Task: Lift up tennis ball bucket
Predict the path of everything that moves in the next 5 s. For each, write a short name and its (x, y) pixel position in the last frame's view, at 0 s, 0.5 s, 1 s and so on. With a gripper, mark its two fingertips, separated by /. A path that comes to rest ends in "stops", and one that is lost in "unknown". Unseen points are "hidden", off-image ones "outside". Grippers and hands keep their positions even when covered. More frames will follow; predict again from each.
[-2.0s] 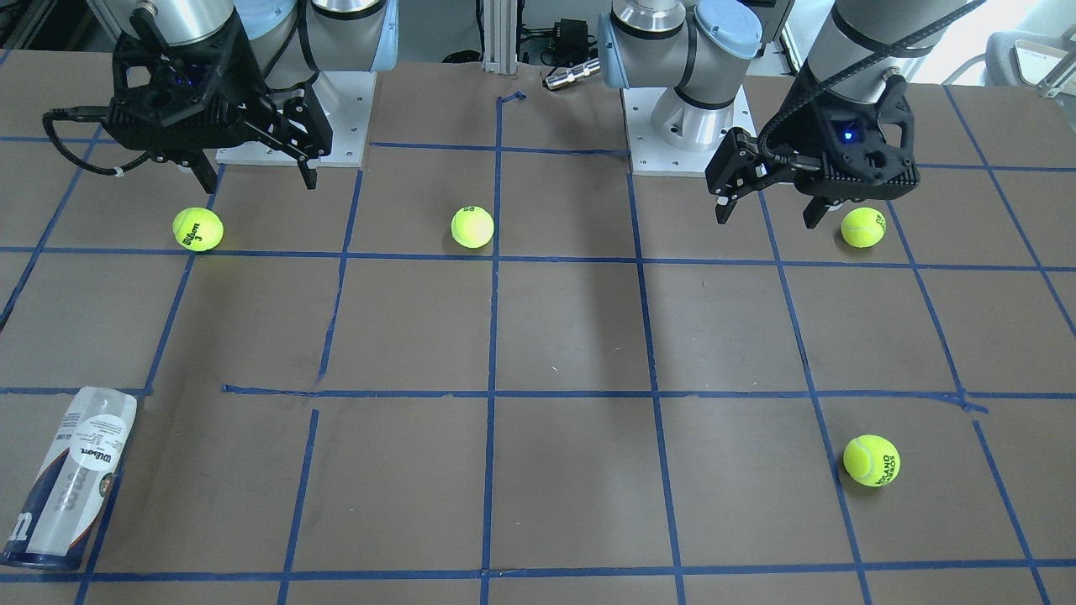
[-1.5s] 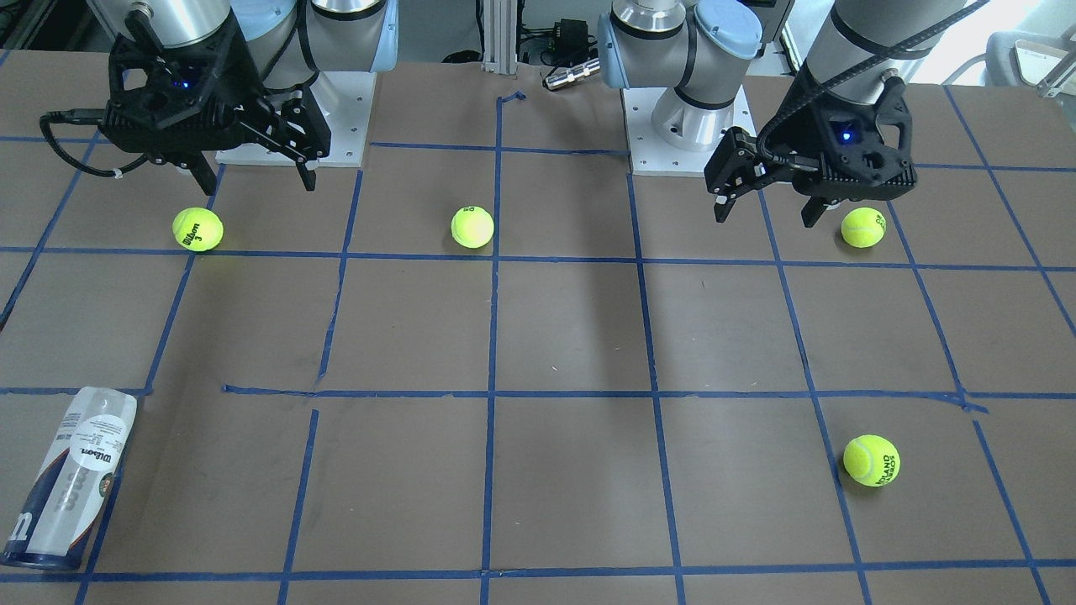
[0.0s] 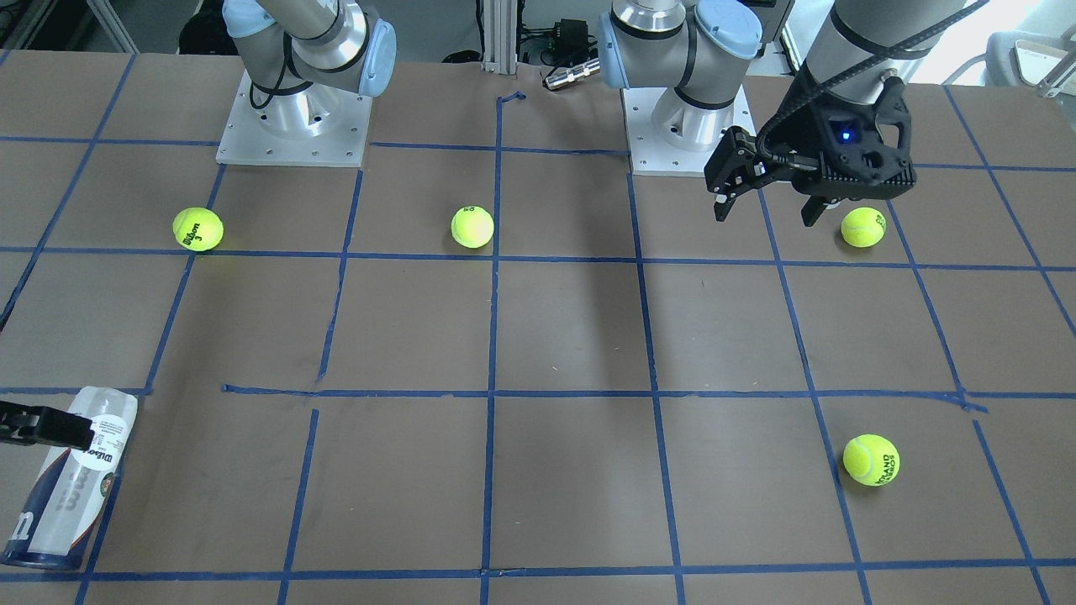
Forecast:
white and blue tennis ball can: (71, 477) (73, 477) (74, 477) (75, 477) (75, 477) (76, 474) (134, 467) (238, 458) (331, 442) (417, 423) (489, 406)
robot's left gripper: (801, 221)/(721, 218) (801, 221)/(721, 217) (801, 221)/(721, 217) (801, 222)/(720, 218) (801, 222)/(720, 218) (800, 222)/(720, 218) (799, 222)/(719, 218) (799, 222)/(719, 218) (803, 221)/(723, 218) (827, 223)/(746, 222) (870, 223)/(793, 228)
robot's right gripper: (83, 438)/(0, 430) (87, 482)/(12, 475) (99, 486)/(27, 479) (123, 480)/(55, 473) (125, 481)/(61, 475) (120, 478)/(73, 475) (127, 461)/(85, 464) (250, 448)/(209, 467) (380, 423)/(348, 453) (471, 399)/(455, 435) (495, 393)/(491, 432)

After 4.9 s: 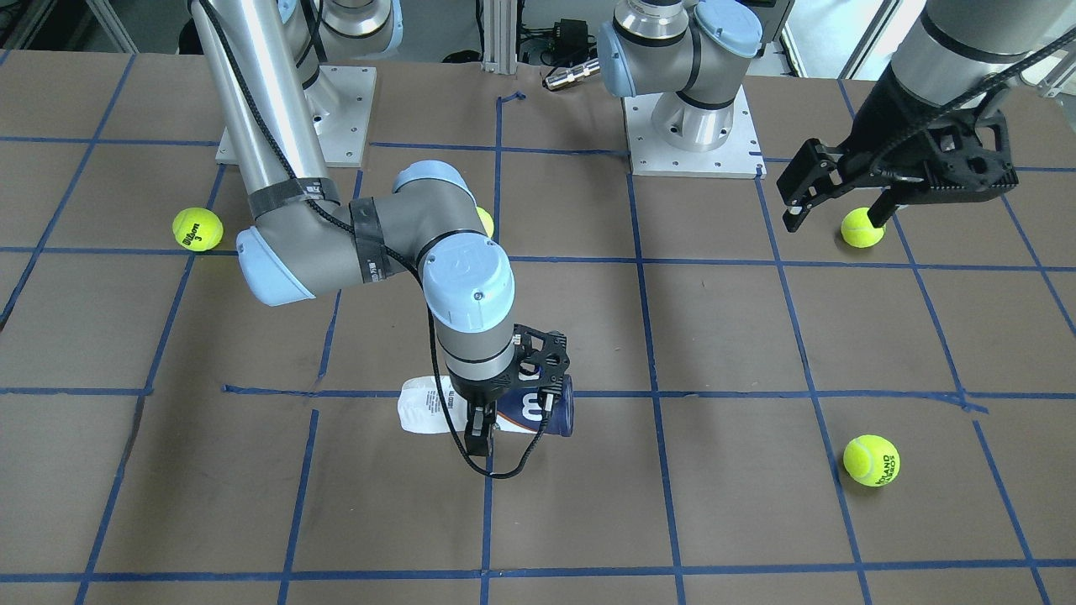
white and blue tennis ball can: (486, 407) (500, 403) (513, 398) (522, 395) (528, 391) (528, 375) (526, 353) (525, 335) stops
robot's left gripper: (868, 222)/(790, 227) (871, 226)/(794, 231) (872, 225)/(795, 231) (872, 225)/(796, 230) (873, 225)/(796, 230) (868, 230)/(792, 235) (810, 264)/(742, 262) (720, 290)/(664, 278) (649, 306)/(603, 288) (625, 330)/(584, 314) (611, 344)/(574, 329)
robot's right gripper: (492, 394)/(486, 432) (510, 385)/(510, 423) (512, 383)/(513, 423) (525, 367)/(526, 420) (527, 362)/(528, 418) (513, 336)/(507, 396) (423, 286)/(386, 351) (351, 270)/(292, 331) (316, 259)/(237, 306) (312, 237)/(221, 265) (306, 221)/(215, 227)

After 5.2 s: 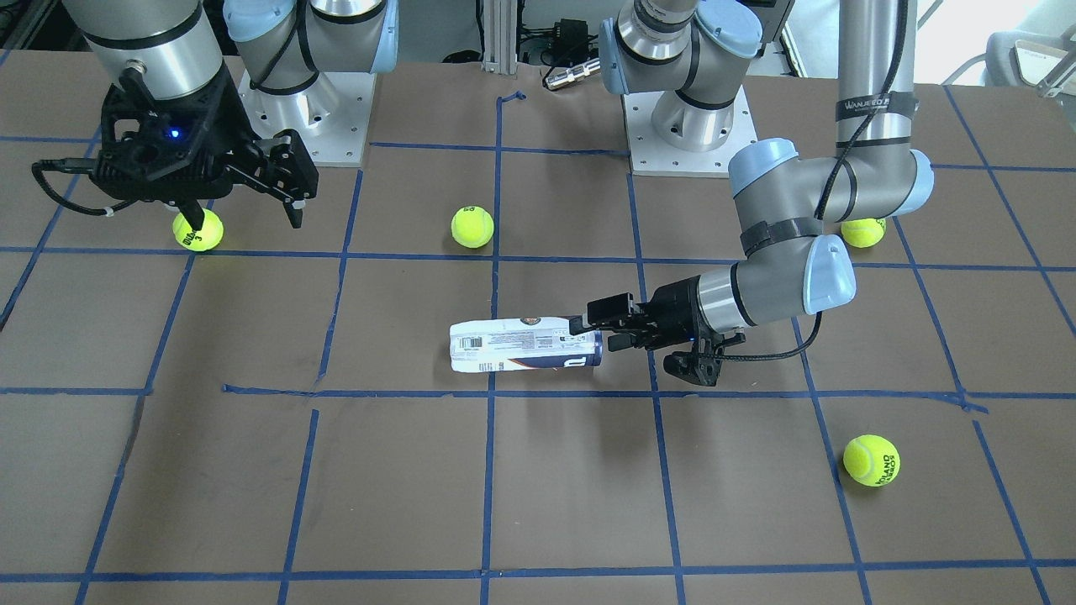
white and blue tennis ball can: (525, 344) (525, 344) (525, 344) (542, 360) (563, 380) (601, 408) (645, 436) (661, 453) (643, 458) (625, 464) (618, 446)
robot's left gripper: (606, 344)/(570, 329) (596, 335)/(561, 321) (583, 328)/(551, 316) (568, 332)/(557, 329) (582, 374)/(581, 374) (615, 407)/(615, 407) (659, 429)/(659, 429) (650, 439)/(650, 439) (618, 453)/(618, 453) (613, 453)/(602, 454) (651, 428)/(574, 431)

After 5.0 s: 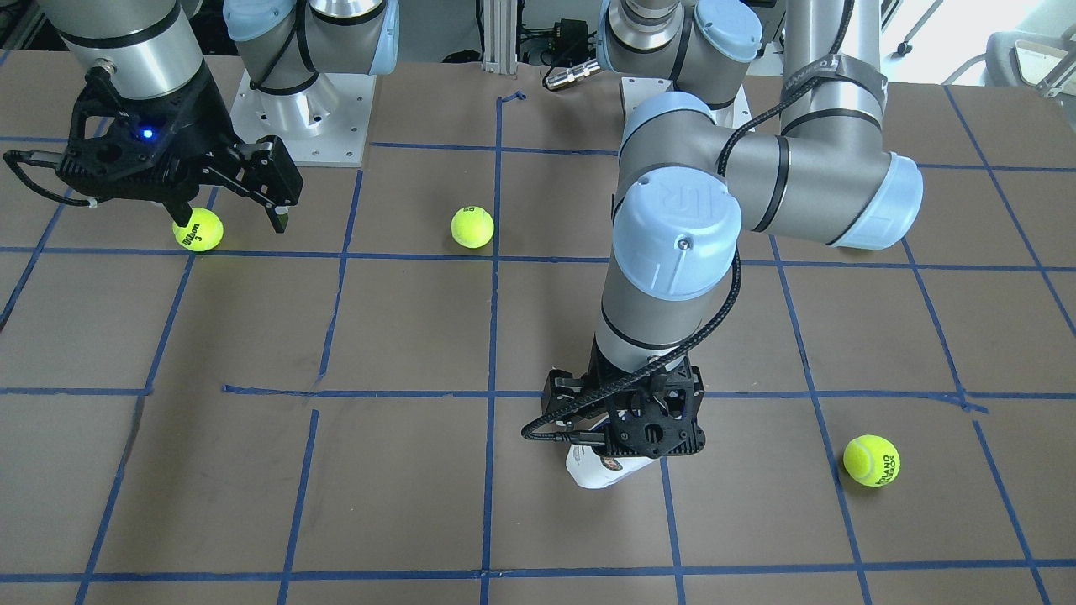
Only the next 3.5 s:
robot's left gripper: (652, 425)/(574, 429) (664, 404)/(579, 408) (660, 411)/(575, 414) (676, 397)/(589, 398) (788, 342)/(700, 339) (830, 287)/(744, 288) (823, 256)/(741, 253) (819, 246)/(738, 242)

